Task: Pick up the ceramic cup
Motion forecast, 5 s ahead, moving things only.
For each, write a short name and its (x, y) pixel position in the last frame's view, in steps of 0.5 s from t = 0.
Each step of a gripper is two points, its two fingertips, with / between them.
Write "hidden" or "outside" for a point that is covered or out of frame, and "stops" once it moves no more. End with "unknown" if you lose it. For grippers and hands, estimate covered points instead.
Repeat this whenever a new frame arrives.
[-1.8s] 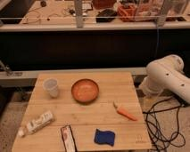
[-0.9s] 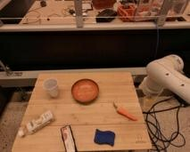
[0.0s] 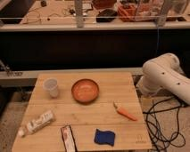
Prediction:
robot's right gripper: (141, 106)/(135, 85) (134, 103)/(127, 83) (123, 100)/(114, 80) (114, 96)/(105, 77) (107, 92)/(96, 74) (101, 89)/(89, 72) (98, 86)/(85, 70) (94, 84)/(80, 69) (90, 83)/(75, 68) (85, 82)/(70, 68) (82, 82)/(67, 68)

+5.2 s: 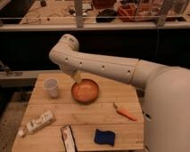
robot's right gripper: (80, 82)/(64, 69) (76, 82)/(60, 71) (74, 84)/(57, 73) (72, 86)/(55, 76) (71, 88)/(54, 78) (70, 90)/(52, 81) (68, 91)/(51, 82) (68, 92)/(51, 83) (68, 92)/(51, 84) (65, 92)/(55, 87) (61, 89)/(60, 88)

